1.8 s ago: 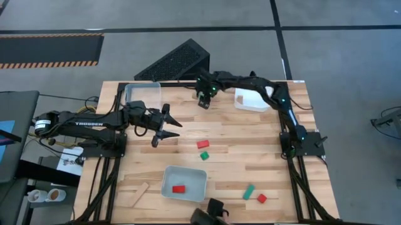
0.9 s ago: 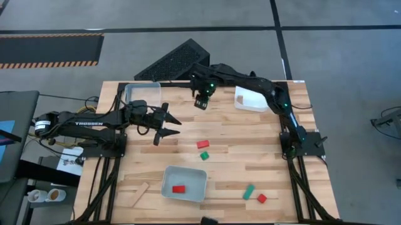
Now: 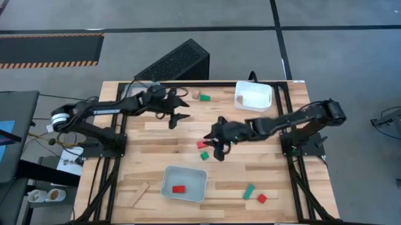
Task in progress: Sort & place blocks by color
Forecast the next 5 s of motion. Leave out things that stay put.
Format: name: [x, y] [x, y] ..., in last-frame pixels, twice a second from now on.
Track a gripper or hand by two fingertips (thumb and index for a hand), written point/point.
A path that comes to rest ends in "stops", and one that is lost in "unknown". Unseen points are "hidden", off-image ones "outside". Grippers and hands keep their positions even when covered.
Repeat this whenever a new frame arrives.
robot's left gripper: [190, 106]/[190, 115] [201, 95]/[202, 103] [201, 94]/[201, 102] [197, 96]/[196, 106] [202, 86]/[202, 97] [200, 93]/[200, 103] [203, 95]/[203, 105] [205, 98]/[204, 108] [202, 103]/[201, 112] [207, 90]/[207, 100] [206, 93]/[205, 103]
robot's right gripper: [203, 143]/[204, 138] [205, 154]/[206, 148] [205, 153]/[207, 147] [209, 150]/[210, 144] [220, 150]/[221, 143] [219, 145]/[221, 139] stops

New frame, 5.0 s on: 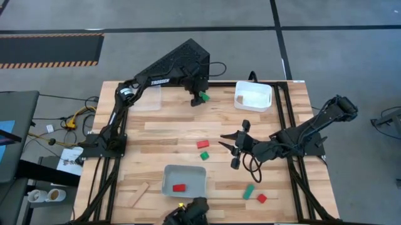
robot's left gripper: [206, 93]/[205, 103] [200, 96]/[197, 104] [183, 109]/[181, 116] [185, 110]/[183, 117] [185, 111]/[183, 117] [184, 113]/[182, 120] [184, 113]/[182, 120] [184, 114]/[182, 120] [184, 114]/[182, 121] [184, 115]/[181, 121] [185, 123]/[182, 129]
robot's right gripper: [219, 143]/[221, 136] [221, 115]/[224, 111] [211, 93]/[214, 90] [202, 94]/[206, 88] [200, 98]/[203, 93] [199, 100]/[202, 95] [197, 92]/[199, 88] [201, 87]/[201, 87] [208, 91]/[208, 91] [209, 90]/[209, 90] [209, 94]/[209, 94]

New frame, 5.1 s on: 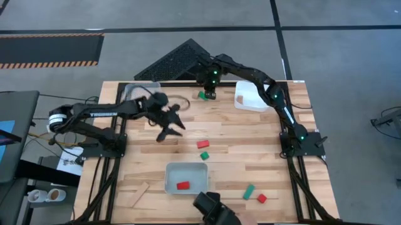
grey plastic bin: [186, 178] [186, 178] [186, 178] [176, 175] [164, 169] stops
red rectangular block: [183, 186] [183, 185] [183, 185] [173, 181] [154, 174] stops
hand on the right: [238, 222]/[234, 213] outside outside outside outside outside [234, 214]/[229, 202] [231, 217]/[226, 207] [234, 221]/[230, 212] outside outside
robot's left gripper: [185, 130]/[183, 136] [183, 156]/[180, 160] [175, 172]/[175, 172] [165, 167]/[165, 167] [169, 165]/[169, 165] [168, 148]/[168, 148] [168, 147]/[168, 147] [168, 148]/[168, 148] stops
robot's right gripper: [206, 94]/[206, 94] [199, 99]/[199, 99] [212, 96]/[212, 96] [210, 99]/[210, 99] [207, 96]/[207, 96] [206, 89]/[206, 89] [203, 92]/[203, 92] [203, 100]/[203, 100] [202, 97]/[202, 97] [199, 103]/[200, 100] [197, 110]/[198, 107]

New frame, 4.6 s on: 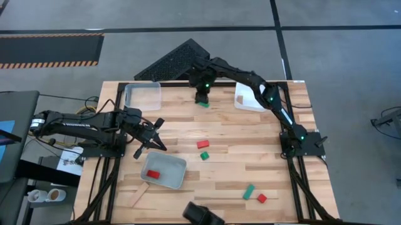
hand on the right: outside outside outside [222, 222]/[218, 211] [219, 217]/[212, 205] [217, 218]/[209, 207] [218, 218]/[211, 207] [225, 220]/[221, 212] [234, 224]/[237, 219] outside outside
robot's left gripper: [166, 150]/[166, 150] [166, 150]/[166, 150] [168, 149]/[168, 149] [169, 147]/[169, 147] [169, 147]/[169, 147] [169, 147]/[169, 147] [170, 146]/[170, 146] [174, 134]/[174, 134] [186, 114]/[186, 114] [199, 105]/[198, 112] [204, 99]/[202, 107]
robot's right gripper: [196, 104]/[196, 101] [199, 109]/[199, 106] [205, 110]/[206, 106] [200, 94]/[200, 91] [199, 93]/[199, 93] [198, 97]/[198, 97] [201, 98]/[201, 98] [207, 99]/[207, 99] [208, 106]/[208, 106] [214, 116]/[214, 115] [214, 123]/[214, 123]

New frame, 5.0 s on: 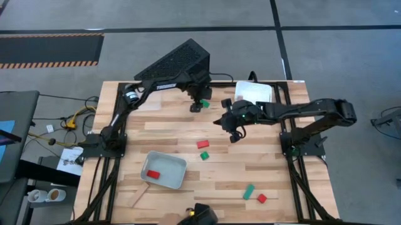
green cylinder block: [204, 103] [204, 103] [204, 103] [204, 104] [204, 102] [197, 93] [176, 85] [152, 87] hidden [146, 98] [146, 98]
hand on the left: [180, 223]/[186, 216] [182, 222]/[189, 213] [185, 221]/[192, 210] [187, 220]/[194, 209] [184, 221]/[190, 212] [177, 222]/[182, 214] outside outside outside outside outside
robot's left gripper: [204, 99]/[202, 107] [199, 96]/[197, 104] [202, 98]/[199, 105] [203, 98]/[199, 106] [201, 100]/[199, 103] [196, 95]/[195, 98] [172, 84]/[173, 88] [145, 91]/[147, 94] [143, 92]/[149, 98] [154, 90]/[158, 97] [148, 98]/[152, 105]
robot's right gripper: [214, 123]/[214, 123] [214, 124]/[214, 124] [214, 125]/[214, 124] [214, 124]/[214, 124] [214, 125]/[214, 124] [215, 124]/[215, 124] [214, 127]/[214, 127] [212, 128]/[212, 128] [211, 128]/[211, 128] [208, 128]/[208, 128] [206, 129]/[206, 128]

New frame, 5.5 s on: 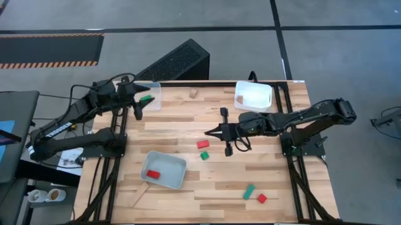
robot's left gripper: [151, 90]/[155, 98] [160, 123]/[158, 130] [167, 135]/[166, 139] [168, 140]/[167, 144] [168, 141]/[167, 145] [168, 141]/[167, 145] [168, 141]/[167, 145] [170, 138]/[169, 143] [172, 134]/[172, 138] [171, 134]/[171, 138] [169, 144]/[168, 148]
robot's right gripper: [205, 134]/[205, 134] [199, 136]/[199, 136] [193, 141]/[193, 141] stops

